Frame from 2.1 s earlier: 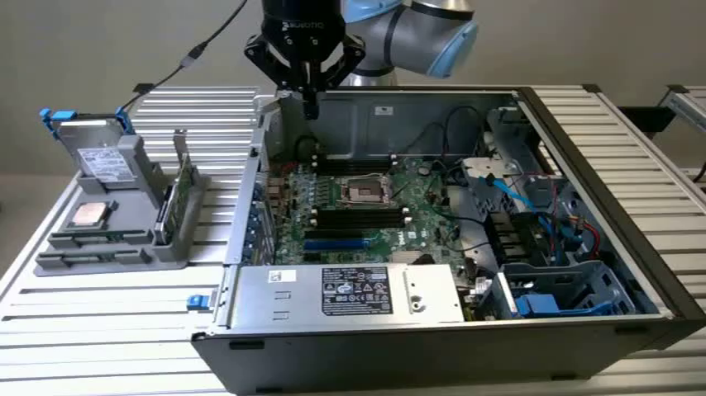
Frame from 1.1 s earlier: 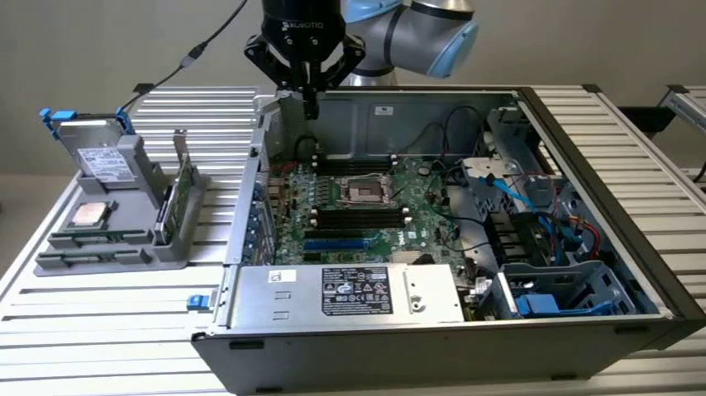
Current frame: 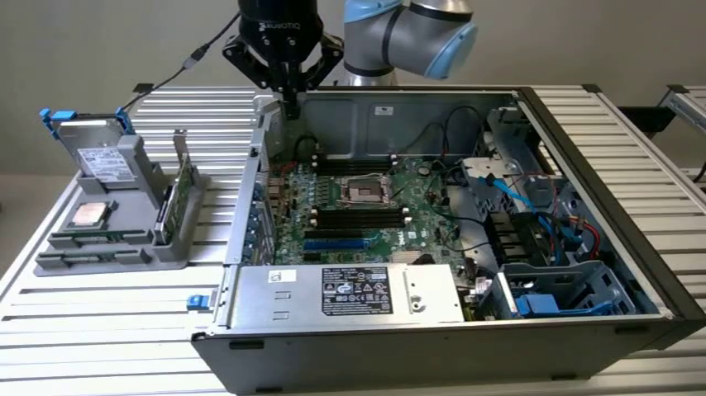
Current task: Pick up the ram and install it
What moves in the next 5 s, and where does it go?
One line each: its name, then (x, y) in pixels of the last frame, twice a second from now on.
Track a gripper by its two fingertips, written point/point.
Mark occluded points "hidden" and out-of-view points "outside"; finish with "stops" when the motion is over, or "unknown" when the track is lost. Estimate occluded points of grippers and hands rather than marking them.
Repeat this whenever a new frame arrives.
gripper: (294, 114)/(294, 114) (286, 114)/(285, 114) (285, 114)/(285, 114) (284, 114)/(283, 114) (275, 114)/(275, 114) (263, 114)/(263, 114) (249, 114)/(248, 114) (231, 115)/(230, 115) (213, 115)/(213, 115) (195, 116)/(195, 116) (182, 116)/(181, 116)

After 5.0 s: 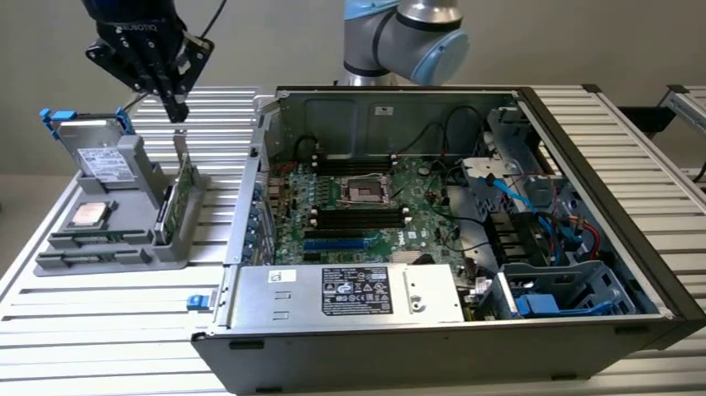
gripper: (182, 116)/(181, 116) (163, 117)/(163, 117) (145, 117)/(145, 117) (125, 118)/(125, 118) (106, 118)/(106, 118) (91, 119)/(91, 119) (83, 120)/(83, 120) (77, 122)/(77, 122) (71, 124)/(71, 124) (65, 125)/(65, 125) (57, 128)/(57, 128)

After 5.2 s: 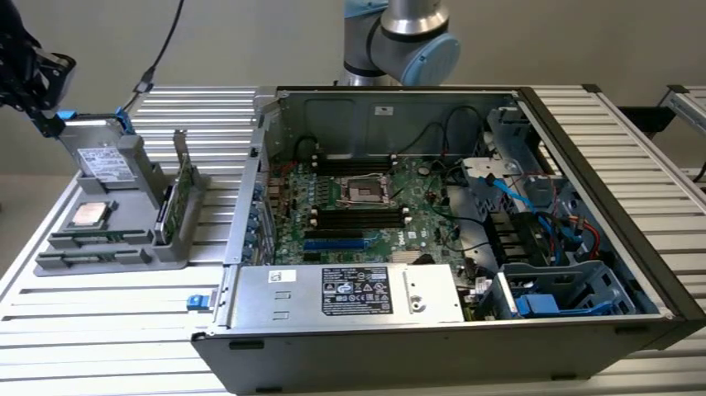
gripper: (54, 129)/(54, 129) (47, 132)/(47, 132) (42, 136)/(41, 136) (38, 140)/(38, 140) (37, 141)/(37, 141) stops

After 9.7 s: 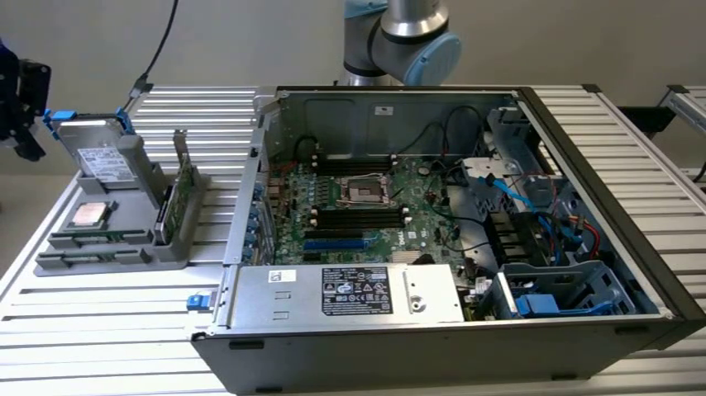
gripper: (32, 154)/(32, 154) (33, 156)/(32, 156) (33, 158)/(33, 158) (34, 160)/(34, 160) (35, 162)/(35, 162) (35, 164)/(35, 164) (36, 165)/(36, 165) (36, 166)/(36, 166) (38, 163)/(35, 169) (40, 158)/(32, 173) (43, 163)/(36, 177)

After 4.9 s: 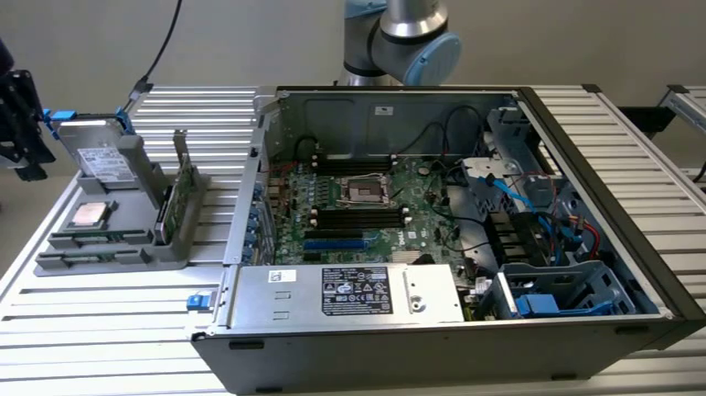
gripper: (42, 162)/(35, 176) (47, 167)/(40, 182) (51, 172)/(44, 187) (55, 178)/(48, 192) (59, 183)/(52, 197) (61, 189)/(55, 204) (59, 199)/(53, 214) (56, 208)/(49, 224) (57, 217)/(51, 233) (64, 221)/(58, 237) (72, 225)/(67, 241)

